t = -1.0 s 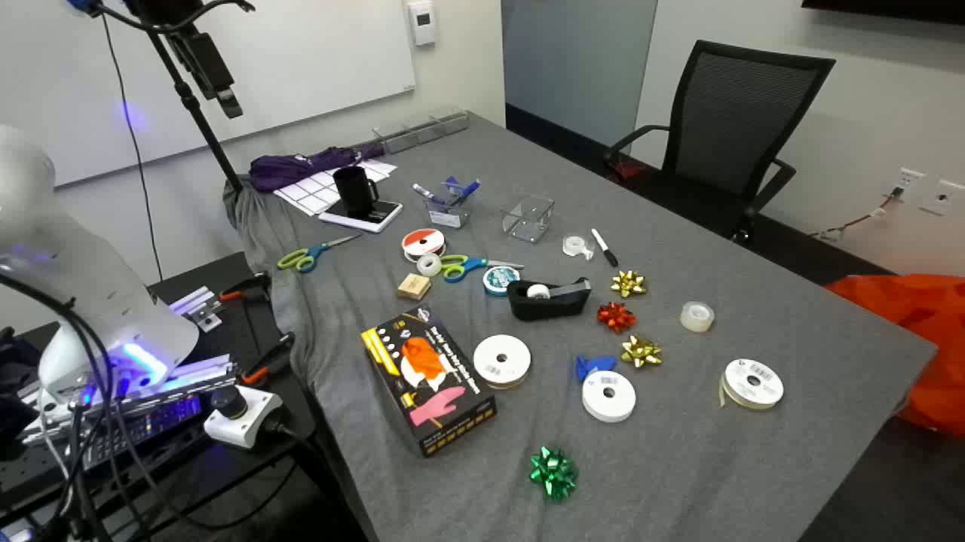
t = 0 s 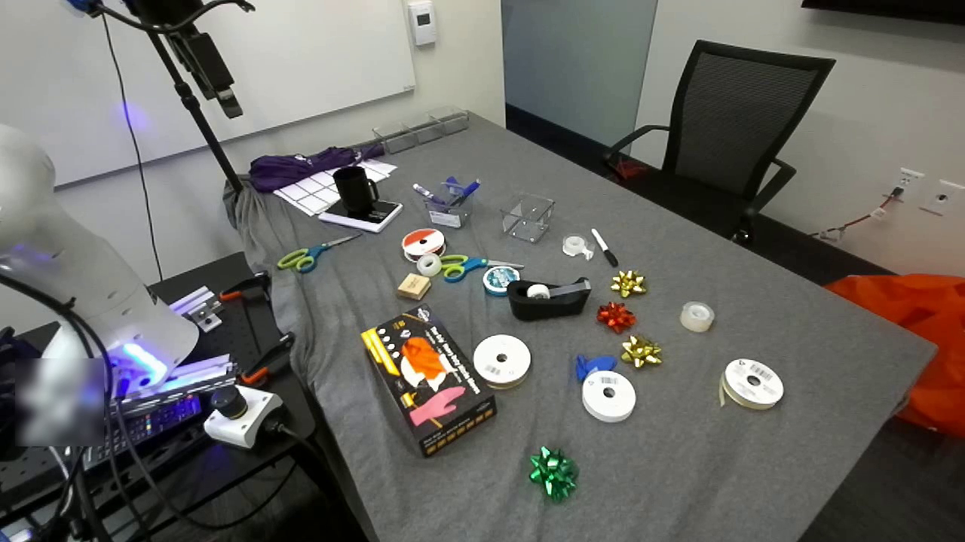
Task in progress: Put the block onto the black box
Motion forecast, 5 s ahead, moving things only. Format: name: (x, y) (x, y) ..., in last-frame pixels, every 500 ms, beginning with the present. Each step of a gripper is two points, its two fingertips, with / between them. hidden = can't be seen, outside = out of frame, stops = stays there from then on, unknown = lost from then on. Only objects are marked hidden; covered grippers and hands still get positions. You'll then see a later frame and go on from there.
gripper: (236, 112)/(215, 96) (236, 112)/(215, 96) (252, 114)/(231, 98) (310, 151)/(284, 135) (347, 184)/(309, 173) (352, 185)/(314, 174) (382, 219)/(346, 206) (414, 246)/(377, 237) (427, 273)/(390, 263) stops

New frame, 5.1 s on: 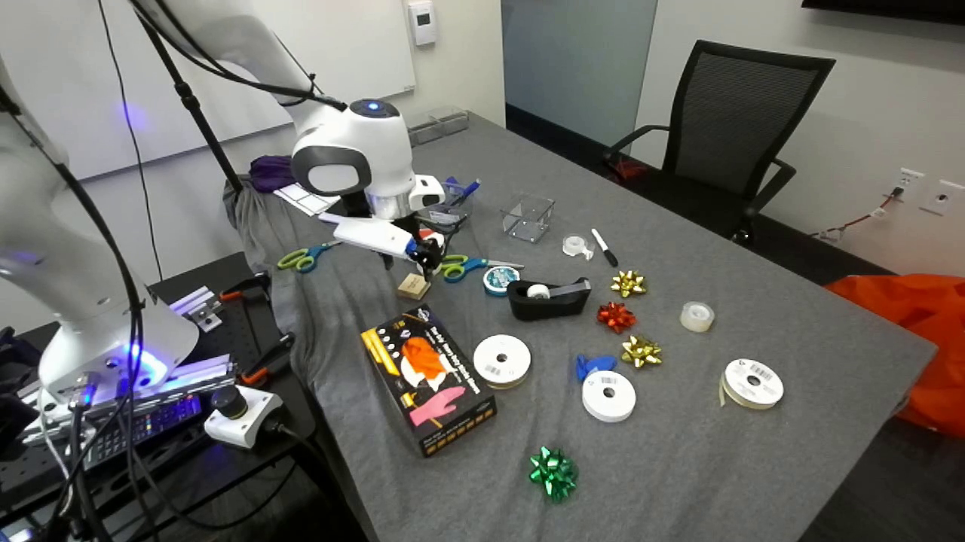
small wooden block: (413, 286) (413, 286) (412, 286) (413, 285) (416, 267) (424, 254) (434, 252) (420, 281) (412, 299) (408, 313) (403, 326)
gripper: (428, 277)/(392, 268) (429, 288)/(394, 279) (425, 295)/(404, 290) (426, 296)/(405, 291) (428, 279)/(407, 272) (442, 250)/(422, 242) (450, 260)/(430, 251) (439, 290)/(416, 283) (418, 316)/(391, 312) (419, 325)/(384, 321) (423, 324)/(376, 319)

